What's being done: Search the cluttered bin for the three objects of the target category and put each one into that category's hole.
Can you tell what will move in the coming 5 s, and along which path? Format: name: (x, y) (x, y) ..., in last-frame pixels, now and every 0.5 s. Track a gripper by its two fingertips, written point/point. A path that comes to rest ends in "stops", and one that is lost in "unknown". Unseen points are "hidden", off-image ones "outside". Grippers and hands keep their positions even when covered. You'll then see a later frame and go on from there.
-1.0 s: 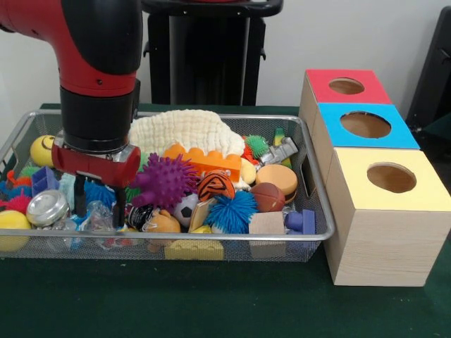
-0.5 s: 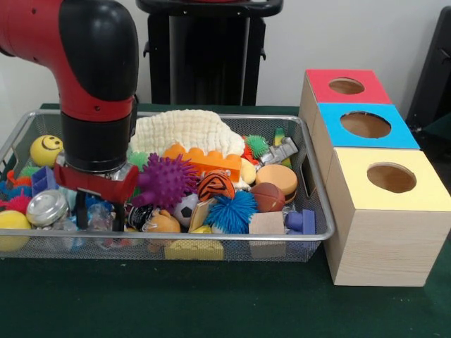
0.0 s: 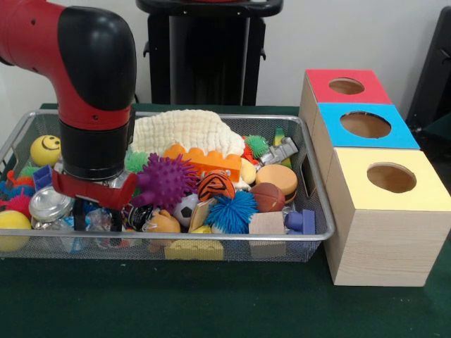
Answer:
crushed clear plastic bottle with blue label: (82, 228) (82, 228) (81, 228) (93, 197) (136, 127) (178, 156) (185, 209) (185, 218) stops
long orange building block: (202, 163) (202, 163) (202, 163) (202, 163) (202, 163) (202, 163) (202, 163) (202, 163) (203, 165) (205, 171) (207, 173)
purple spiky toy: (164, 181) (164, 181) (164, 181) (164, 181) (164, 181) (162, 182) (161, 182) (161, 182) (160, 182) (159, 184) (156, 186)
gripper: (105, 242)/(79, 234) (102, 241)/(82, 236) (90, 238)/(88, 237) (104, 204)/(102, 204) (165, 119)/(163, 119) (183, 87)/(183, 87) (193, 100)/(193, 100) (214, 113)/(214, 113) (193, 155)/(193, 155) (199, 158)/(199, 158) (195, 167)/(195, 167)

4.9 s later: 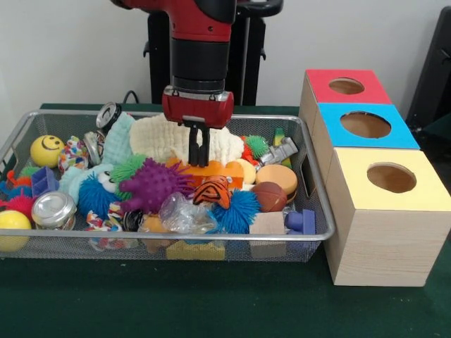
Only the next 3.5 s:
gripper: (196, 163)/(196, 163) (212, 163)/(212, 163) (239, 129)/(239, 129) (220, 122)/(220, 122) (200, 145)/(200, 145) (203, 181)/(203, 181) (183, 230)/(183, 230) (185, 226)/(180, 226)

